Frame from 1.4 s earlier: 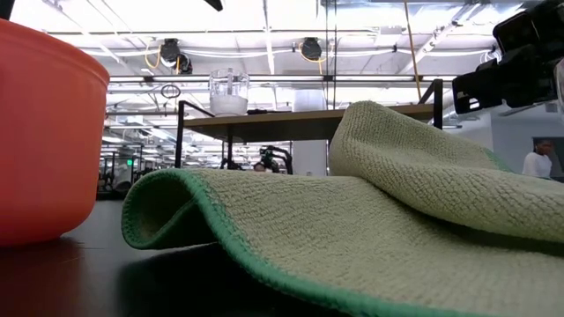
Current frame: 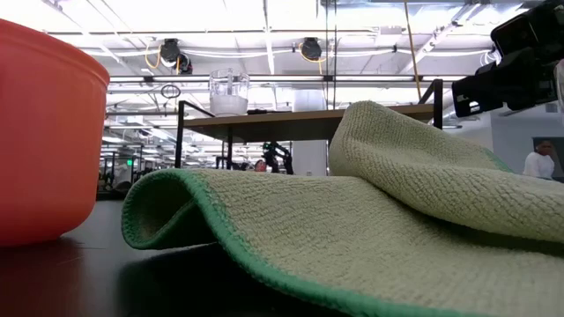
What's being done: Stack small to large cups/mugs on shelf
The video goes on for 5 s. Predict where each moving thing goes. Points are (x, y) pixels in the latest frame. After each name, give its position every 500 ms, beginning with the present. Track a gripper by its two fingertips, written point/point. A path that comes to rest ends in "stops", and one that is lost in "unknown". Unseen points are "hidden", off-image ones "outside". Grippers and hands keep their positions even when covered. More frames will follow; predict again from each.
left gripper: outside outside outside outside outside (4, 31)/(40, 33) (4, 57)/(40, 62) (4, 79)/(40, 84) (4, 101)/(40, 106) stops

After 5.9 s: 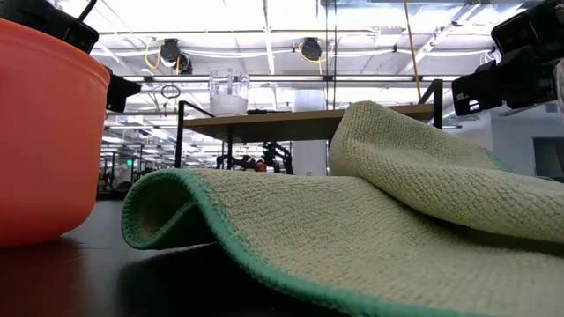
left gripper: (4, 106)/(37, 110) (4, 108)/(35, 113) (4, 104)/(34, 109) (4, 88)/(30, 93) (3, 75)/(26, 79) (3, 75)/(25, 79) (3, 73)/(25, 77) (3, 48)/(31, 53) (9, 31)/(48, 37) (3, 19)/(28, 26) outside

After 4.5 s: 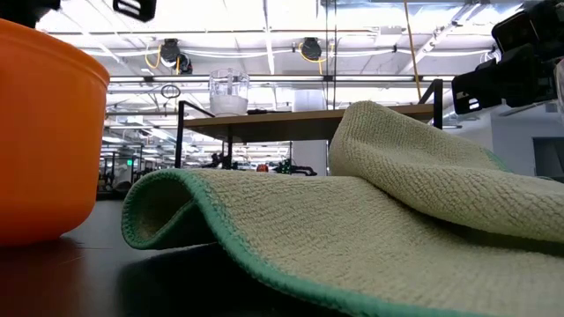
left gripper: (3, 19)/(28, 26) outside outside (53, 3)/(99, 25) (63, 14)/(93, 20) (55, 30)/(69, 29) (39, 40)/(49, 41) (44, 46)/(55, 46) (41, 46)/(61, 50) (35, 44)/(66, 53) (32, 42)/(69, 55)

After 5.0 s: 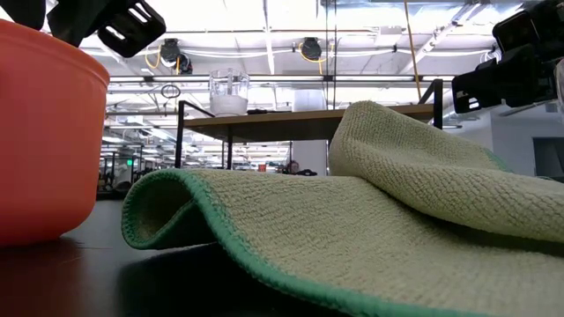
left gripper: (32, 42)/(69, 55) (32, 44)/(67, 58) (67, 51)/(93, 69) (90, 64)/(110, 73) (96, 67)/(112, 73) (96, 67)/(110, 72) (87, 63)/(120, 79) (60, 60)/(123, 93) (39, 75)/(109, 110) (25, 79)/(100, 114) (23, 70)/(97, 103)

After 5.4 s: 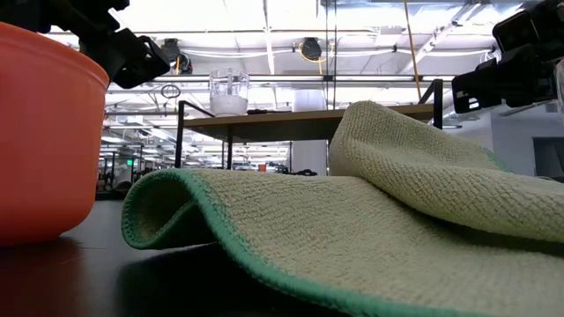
orange plastic mug: (41, 133) (41, 133) (41, 133) (41, 133) (41, 133) (41, 133) (35, 131) (28, 129) (29, 130) (32, 131) (37, 128)
left gripper: (25, 69)/(99, 101) (25, 69)/(99, 101) (25, 69)/(99, 101) (25, 69)/(99, 101) (28, 75)/(100, 111) (42, 84)/(92, 106) (53, 92)/(85, 106) (63, 100)/(79, 106) (70, 102)/(83, 106) (77, 102)/(90, 106) (83, 97)/(96, 101)

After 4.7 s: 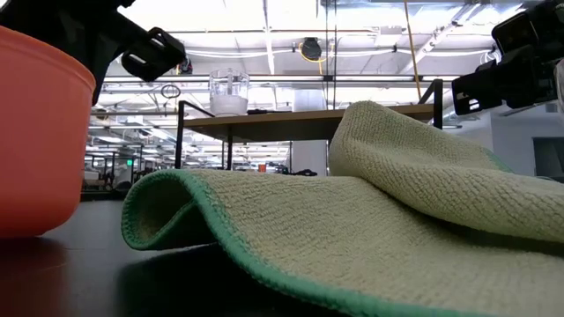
orange plastic mug: (34, 132) (39, 125) (45, 118) (51, 111) (99, 64) (137, 29) (161, 13) (159, 19) (152, 32) (197, 32) (252, 30)
left gripper: (79, 102)/(93, 107) (86, 93)/(99, 97) (92, 85)/(105, 88) (99, 76)/(111, 79) outside outside outside outside outside outside outside

